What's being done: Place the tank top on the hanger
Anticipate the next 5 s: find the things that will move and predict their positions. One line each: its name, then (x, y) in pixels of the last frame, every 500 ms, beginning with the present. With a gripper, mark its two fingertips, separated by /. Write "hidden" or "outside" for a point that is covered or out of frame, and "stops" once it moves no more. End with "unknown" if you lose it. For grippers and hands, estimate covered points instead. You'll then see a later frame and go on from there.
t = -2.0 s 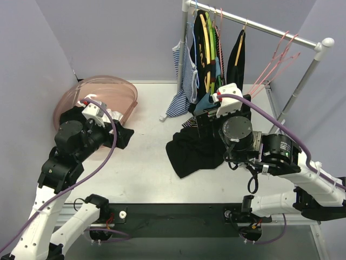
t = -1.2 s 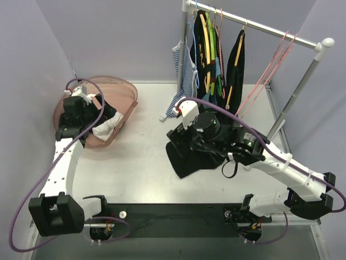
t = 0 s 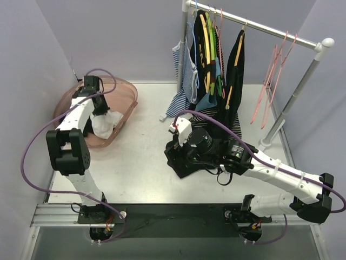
white tank top: (105, 123) (106, 83) (140, 100) (160, 137) (161, 153) (161, 153) (161, 153) (161, 153) (161, 153) (162, 153) (162, 157)
robot's left gripper: (105, 114)/(105, 114) (99, 55)/(99, 55) (133, 58)/(133, 58) (135, 120)/(145, 116) (137, 148)/(148, 149) (139, 178)/(149, 179) (146, 176)/(146, 176) (145, 174)/(145, 174) (143, 175)/(143, 175) (142, 176)/(142, 176) (141, 164)/(141, 164)
robot's right gripper: (168, 163)/(183, 147) (178, 158)/(194, 143) (193, 154)/(212, 140) (195, 159)/(214, 145) (180, 175)/(194, 165) (173, 181)/(186, 173) (174, 182)/(186, 174) (178, 179)/(188, 173) (179, 174)/(185, 170) (183, 172)/(184, 172) (182, 163)/(183, 162)

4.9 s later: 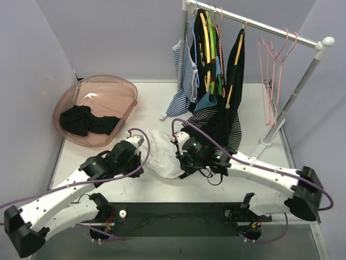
white tank top: (163, 154) (165, 165) (172, 175) (175, 178) stops
robot's left gripper: (142, 171)/(142, 171) (129, 140)/(129, 140) (143, 150)/(143, 150) (135, 143)/(147, 144) (132, 144)/(146, 149) (133, 151)/(146, 155) stops
robot's right gripper: (182, 168)/(183, 168) (186, 145)/(187, 144) (193, 141)/(194, 141) (180, 153)/(190, 146) (211, 127)/(223, 122) (265, 88)/(279, 93) (256, 87)/(268, 91) (258, 87)/(269, 91) (258, 87)/(269, 91) (260, 89)/(262, 90) (263, 84)/(266, 84)

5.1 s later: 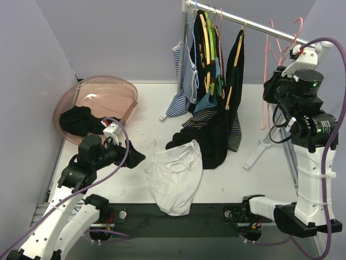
pink wire hanger: (274, 71) (271, 84) (262, 103) (229, 130) (202, 163) (192, 170) (186, 169) (188, 170) (200, 168) (211, 166) (210, 166)
robot's left gripper: (132, 152)/(145, 156) (134, 149)/(147, 155) (139, 137)/(150, 147) (144, 137)/(151, 156) (153, 141)/(158, 160) (163, 157)/(162, 175) (169, 173)/(169, 173) (170, 173)/(170, 173) (150, 147)/(160, 155) (149, 145)/(158, 145) (150, 146)/(152, 146)
robot's right gripper: (265, 84)/(267, 84) (262, 100)/(265, 101) (260, 128)/(262, 128) (229, 146)/(230, 145) (212, 172)/(213, 170) (202, 181)/(203, 179) (196, 181)/(197, 176) (178, 170)/(179, 169) (191, 166)/(191, 164) (200, 159)/(202, 159) (200, 159)/(201, 159)

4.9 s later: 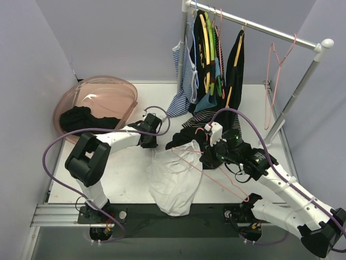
pink wire hanger: (210, 166) (209, 166) (194, 162) (186, 156) (179, 154) (174, 155) (168, 157) (158, 150) (153, 146) stops
robot's left gripper: (150, 146)/(153, 146) (150, 146)/(150, 146) (150, 147)/(150, 147) (147, 146)/(150, 146) (140, 133)/(150, 144) (162, 153)/(163, 166) (161, 160)/(161, 160) (150, 152)/(150, 152) (146, 150)/(146, 150) stops
robot's right gripper: (200, 159)/(201, 158) (198, 160)/(200, 159) (185, 157)/(186, 156) (172, 147)/(173, 147) (172, 151)/(172, 150) (171, 161)/(171, 160) (173, 161)/(175, 154) (184, 142)/(193, 136) (189, 157)/(196, 155) (188, 154)/(195, 152) (192, 154)/(193, 154)

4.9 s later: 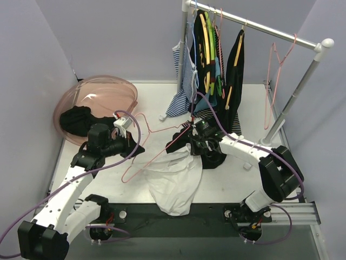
white tank top: (174, 179) (174, 180) (174, 180) (174, 179) (174, 178) (175, 178) (175, 178) (175, 180) (175, 185) (175, 189) (177, 188)
pink wire hanger: (152, 146) (152, 147) (152, 148) (154, 150) (158, 153) (160, 154) (161, 155) (164, 154) (172, 160) (179, 165) (183, 161)
robot's left gripper: (144, 149)/(144, 149) (144, 152)/(144, 152) (144, 152)/(144, 152) (145, 154)/(145, 154) (147, 157)/(147, 157) (148, 157)/(148, 157) (149, 158)/(149, 158) (151, 157)/(151, 157) (163, 164)/(163, 164) (163, 161)/(163, 161) (165, 157)/(165, 157)
robot's right gripper: (192, 154)/(193, 154) (192, 153)/(196, 152) (192, 156)/(195, 156) (196, 147)/(197, 147) (208, 139)/(209, 139) (209, 134)/(211, 134) (194, 137)/(195, 137) (199, 143)/(210, 135) (205, 174)/(207, 159) (203, 179)/(203, 170) (205, 177)/(205, 175)

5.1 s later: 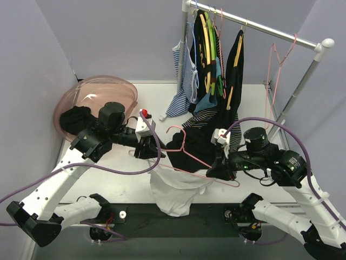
white tank top: (177, 187) (199, 177) (220, 172) (238, 168) (250, 158) (254, 138) (246, 123) (246, 106) (242, 103) (239, 106) (238, 107)
pink wire hanger: (184, 160) (224, 147) (253, 147) (262, 147) (274, 138) (273, 117) (267, 88) (265, 64) (259, 61) (246, 66) (242, 68)
robot's left gripper: (167, 147)/(166, 155) (155, 126)/(162, 144) (187, 173)/(191, 192) (206, 186)/(206, 186) (239, 169)/(239, 169) (236, 144)/(243, 156) (209, 150)/(218, 167) (171, 152)/(182, 168) (158, 158)/(170, 172) (153, 160)/(166, 173) (147, 147)/(162, 160)
robot's right gripper: (206, 175)/(207, 173) (239, 171)/(240, 169) (261, 173)/(263, 172) (269, 175)/(271, 174) (281, 169)/(283, 169) (271, 143)/(273, 143) (257, 113)/(259, 113) (256, 84)/(258, 85) (252, 77)/(254, 77) (238, 85)/(242, 86) (240, 94)/(266, 96)

